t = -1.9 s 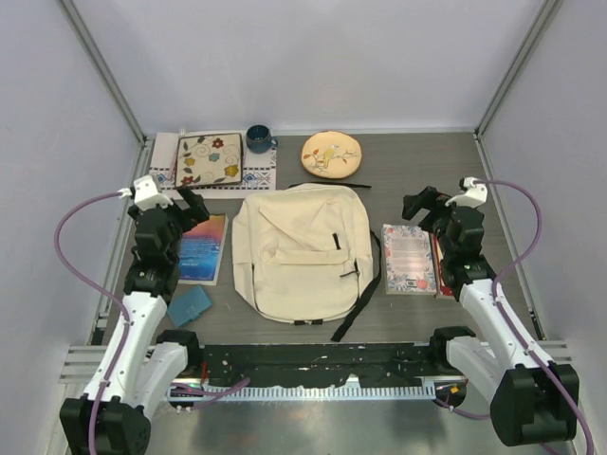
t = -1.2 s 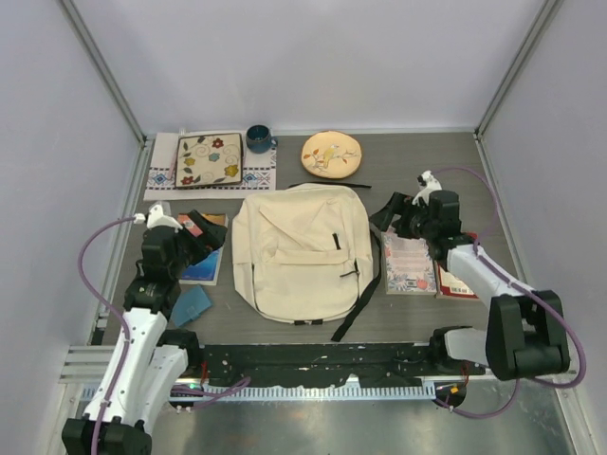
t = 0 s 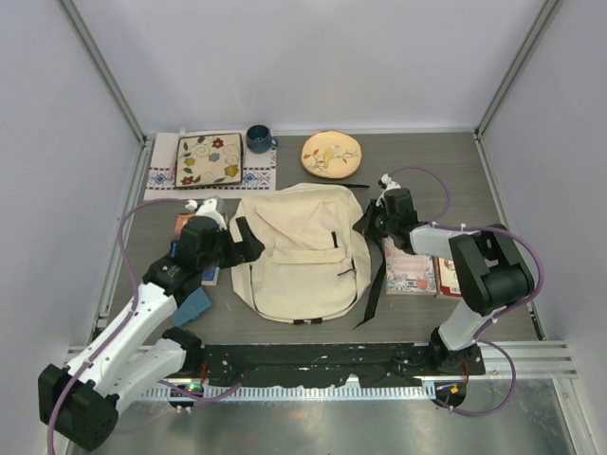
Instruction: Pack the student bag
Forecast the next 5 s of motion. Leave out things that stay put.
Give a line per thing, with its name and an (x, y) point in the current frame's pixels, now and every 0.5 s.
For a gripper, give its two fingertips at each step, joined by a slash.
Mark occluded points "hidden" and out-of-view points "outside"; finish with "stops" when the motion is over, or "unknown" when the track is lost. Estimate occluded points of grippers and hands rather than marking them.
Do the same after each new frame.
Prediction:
cream backpack: (301, 253) (309, 249) (315, 244) (319, 238) (323, 237) (324, 237) (323, 235) (319, 231) stops
robot's left gripper: (233, 252)/(262, 245) (297, 247)/(327, 249) (334, 255)/(352, 254) (344, 276)/(362, 269) (349, 273)/(361, 265) (353, 268)/(357, 266) (353, 270)/(353, 270) (332, 280)/(332, 280) (330, 281)/(330, 281) (337, 283)/(337, 283) (337, 291)/(338, 291)
robot's right gripper: (355, 228)/(355, 228) (370, 229)/(370, 229) (374, 226)/(374, 226) (378, 225)/(379, 226) (381, 227)/(382, 227) (382, 228)/(383, 228) (383, 228)/(384, 228) (380, 227)/(380, 227) (372, 210)/(393, 221) (368, 250)/(387, 261) (348, 277)/(369, 289)

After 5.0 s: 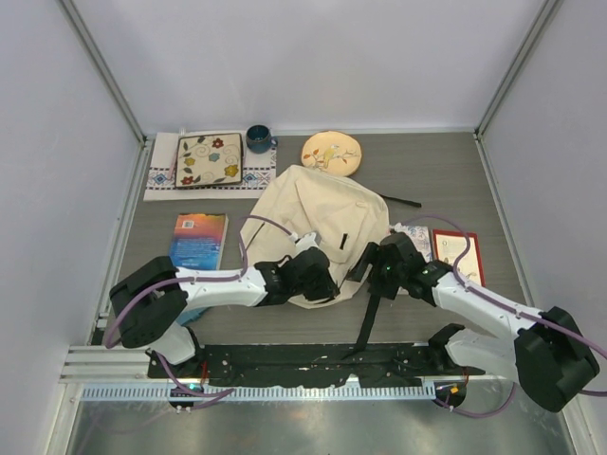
robot's left gripper: (338, 291)/(338, 291) (343, 294)/(343, 294) (328, 298)/(328, 298) (293, 298)/(309, 296) (325, 292)/(350, 284) (325, 297)/(346, 287) (327, 292)/(335, 286) (334, 288)/(334, 288) (324, 290)/(325, 290) (312, 284)/(313, 284) (305, 287)/(305, 287)
robot's right gripper: (347, 277)/(369, 289) (354, 279)/(358, 281) (360, 268)/(360, 268) (361, 261)/(362, 261) (354, 267)/(354, 267) (352, 271)/(353, 271) (350, 273)/(351, 273) (350, 273)/(351, 274) (355, 266)/(356, 266) (350, 262)/(351, 263) (352, 273)/(353, 273)

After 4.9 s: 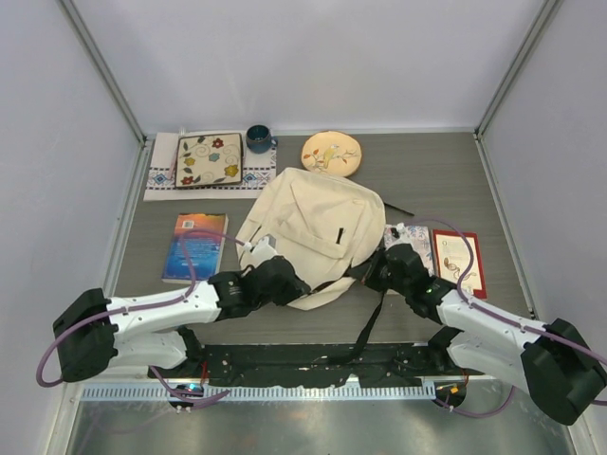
robot's left gripper: (307, 287)/(307, 287) (296, 288)/(296, 288) (294, 292)/(294, 292) (297, 291)/(297, 291) (297, 289)/(297, 289) (297, 289)/(297, 288) (297, 288)/(297, 288) (297, 288)/(297, 288) (297, 288)/(297, 288) (293, 286)/(293, 286) (263, 287)/(263, 287)
robot's right gripper: (352, 271)/(352, 272) (344, 268)/(351, 271) (342, 265)/(354, 271) (311, 288)/(323, 294) (308, 283)/(318, 292) (305, 288)/(313, 296) (304, 285)/(311, 294) (303, 286)/(310, 297) (305, 290)/(306, 291) (315, 284)/(315, 284) (334, 275)/(334, 275)

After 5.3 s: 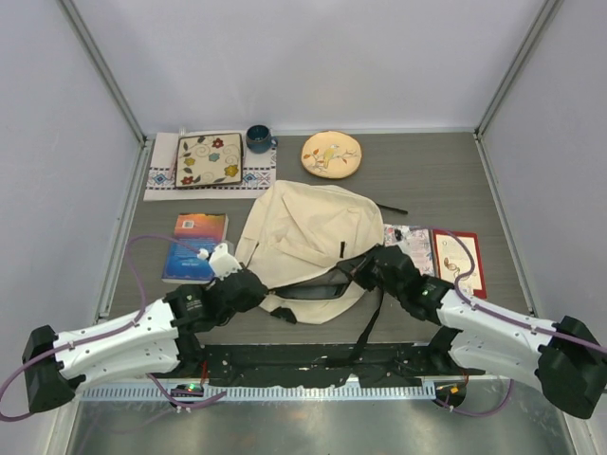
robot's left gripper: (264, 287)/(264, 287) (282, 305)/(282, 305) (291, 309)/(292, 309) (295, 301)/(296, 301) (302, 296)/(302, 296) (298, 289)/(298, 289) (259, 286)/(260, 285) (257, 272)/(257, 272) (258, 276)/(258, 276) (264, 274)/(264, 274) (266, 275)/(266, 275)
robot's right gripper: (340, 264)/(340, 265) (332, 257)/(332, 257) (321, 251)/(322, 251) (334, 255)/(354, 261) (311, 283)/(329, 291) (322, 279)/(322, 279) (327, 275)/(327, 275) (330, 279)/(330, 279) (303, 284)/(317, 282) (289, 310)/(304, 299) (278, 301)/(295, 286)

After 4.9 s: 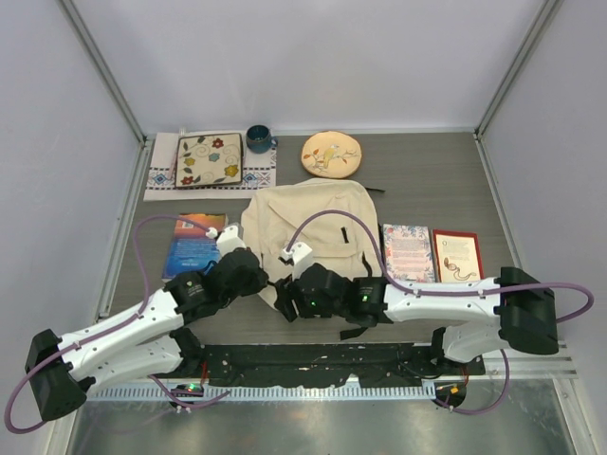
robot's left gripper: (266, 275)/(266, 275) (266, 274)/(266, 274) (265, 273)/(266, 273) (265, 273)/(265, 273) (258, 270)/(258, 270) (256, 271)/(256, 271) (232, 265)/(258, 256) (220, 259)/(252, 248) (182, 249)/(213, 231) (151, 255)/(169, 228) (158, 255)/(175, 228)
robot's right gripper: (277, 304)/(293, 290) (276, 298)/(292, 280) (276, 299)/(292, 278) (284, 288)/(285, 288) (290, 298)/(291, 297) (288, 298)/(288, 297) (275, 305)/(288, 291) (311, 251)/(336, 245) (340, 250)/(362, 254) (248, 235)/(269, 237) (208, 243)/(228, 246)

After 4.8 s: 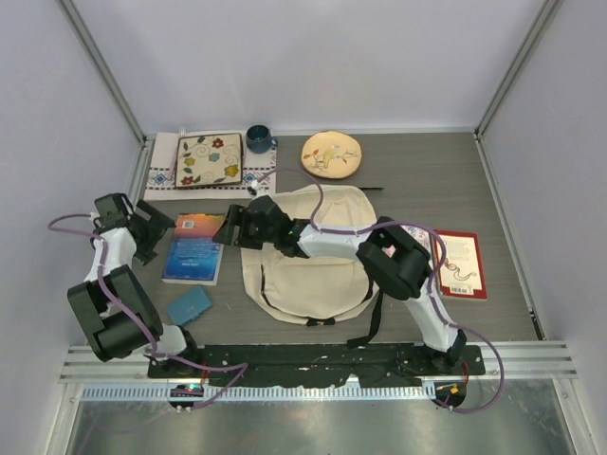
robot's left gripper: (157, 253)/(173, 226) (167, 261)/(182, 235) (172, 258)/(184, 235) (172, 255)/(181, 239) (171, 252)/(178, 240) (171, 250)/(176, 242) (170, 251)/(177, 240) (163, 244)/(179, 220) (169, 255)/(185, 230) (176, 263)/(189, 237) (168, 271)/(184, 245)
robot's right gripper: (214, 241)/(235, 244) (207, 250)/(228, 254) (214, 253)/(224, 255) (214, 252)/(223, 254) (214, 253)/(221, 253) (213, 253)/(221, 253) (216, 250)/(218, 250) (209, 241)/(209, 241) (204, 231)/(216, 233) (215, 251)/(231, 254) (212, 251)/(229, 254)

